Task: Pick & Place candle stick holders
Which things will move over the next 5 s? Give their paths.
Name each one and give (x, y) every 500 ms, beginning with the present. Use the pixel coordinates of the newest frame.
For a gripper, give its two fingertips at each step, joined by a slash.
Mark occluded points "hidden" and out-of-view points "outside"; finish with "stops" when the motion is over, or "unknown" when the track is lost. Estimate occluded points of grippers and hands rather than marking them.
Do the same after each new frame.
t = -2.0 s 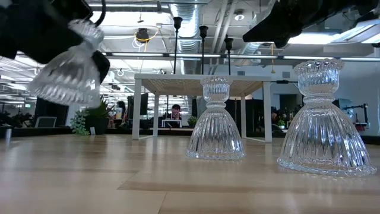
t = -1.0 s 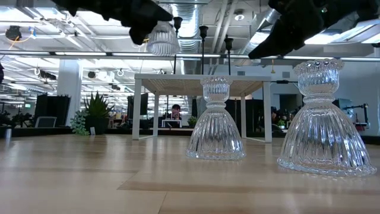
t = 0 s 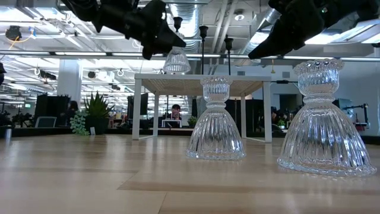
ribbed glass candlestick holder: (177, 52) (172, 61) stops
robot's left gripper: (181, 50)/(183, 46) (176, 59)/(179, 57) (175, 63)/(178, 60) (172, 65)/(177, 61) (173, 62)/(180, 57) (175, 58)/(183, 51) (176, 51)/(185, 43) (175, 24)/(181, 14) outside (147, 31)/(147, 31) (128, 26)/(128, 26)
robot's right gripper: (249, 57)/(249, 57) (250, 58)/(250, 58) (250, 57)/(250, 57) (250, 57)/(250, 57) (250, 58)/(250, 58) (250, 58)/(250, 58) (250, 58)/(250, 58) (250, 58)/(250, 58) (251, 47)/(251, 47) (254, 28)/(254, 28) (256, 35)/(256, 35)

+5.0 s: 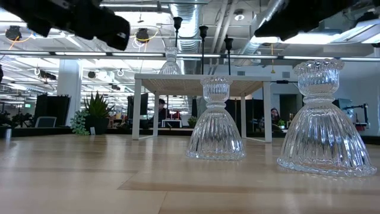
ribbed glass candlestick holder: (325, 118) (325, 118) (325, 118) (325, 118) (325, 118) (325, 118) (325, 118) (325, 118) (323, 118) (329, 107) (337, 93)
robot's left gripper: (128, 26)/(128, 26) (95, 29)/(94, 29) (94, 29)/(93, 29) (94, 27)/(94, 27) (95, 26)/(95, 26) (92, 27)/(92, 27) (93, 32)/(93, 32) stops
robot's right gripper: (256, 35)/(256, 35) (268, 54)/(268, 54) (274, 63)/(274, 63) (278, 62)/(278, 62) (262, 90)/(262, 90) (331, 101)/(331, 101) (345, 113)/(332, 121) (361, 81)/(308, 111) (333, 90)/(286, 115) (320, 96)/(287, 114) (309, 83)/(293, 95)

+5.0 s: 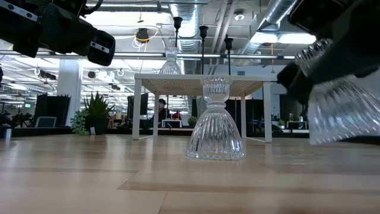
ribbed glass candlestick holder: (337, 93) (295, 59) (255, 31) (226, 24) (207, 39) (200, 53) (202, 60) (203, 63) stops
robot's right gripper: (309, 83)/(293, 95) (271, 30)/(264, 43) (232, 16)/(230, 24) (213, 16)/(213, 22) (192, 35)/(194, 39) (186, 54)/(188, 58) (190, 59)/(192, 62) (191, 61)/(194, 64) (189, 64)/(191, 67) (189, 66)/(194, 71) (189, 65)/(194, 71)

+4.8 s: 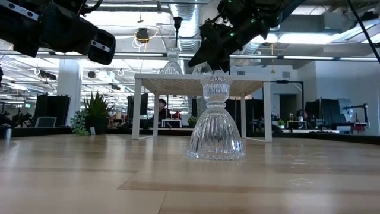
robot's right gripper: (189, 65)/(194, 71) (188, 63)/(193, 69) (193, 51)/(198, 58) (213, 15)/(215, 24) (259, 3)/(254, 10) (266, 37)/(266, 38) (268, 65)/(268, 65) (281, 98)/(281, 98) (275, 103)/(267, 106) (250, 118)/(235, 122) (227, 102)/(210, 112)

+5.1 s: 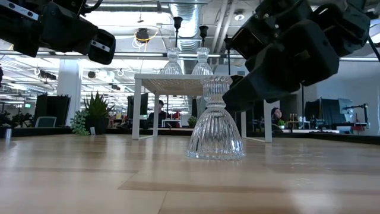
ribbed glass candlestick holder: (216, 118) (216, 118) (216, 118) (216, 118) (217, 111) (229, 72) (238, 44) (237, 40) (234, 51) (233, 61) (236, 64)
robot's right gripper: (225, 100)/(208, 111) (227, 97)/(208, 109) (221, 86)/(204, 100) (207, 114)/(194, 122) (201, 114)/(190, 121) (211, 82)/(205, 88) (228, 32)/(225, 39) (226, 35)/(227, 39) (220, 55)/(223, 58) (223, 64)/(226, 66) (224, 66)/(227, 68)

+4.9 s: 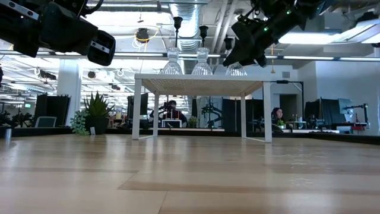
robot's left gripper: (94, 30)/(94, 30) (94, 30)/(94, 30) (94, 30)/(94, 30) (94, 30)/(94, 30) (94, 30)/(94, 30) (94, 30)/(94, 30) (97, 15)/(96, 14) (108, 19)/(107, 19) (114, 24)/(114, 24) (94, 11)/(93, 11) (93, 22)/(93, 22)
robot's right gripper: (224, 66)/(227, 68) (224, 65)/(227, 68) (223, 65)/(227, 69) (222, 63)/(228, 69) (222, 62)/(228, 68) (224, 43)/(229, 49) (230, 32)/(231, 33) (239, 30)/(239, 30) (256, 31)/(256, 31) (272, 32)/(272, 32) (280, 36)/(280, 36)

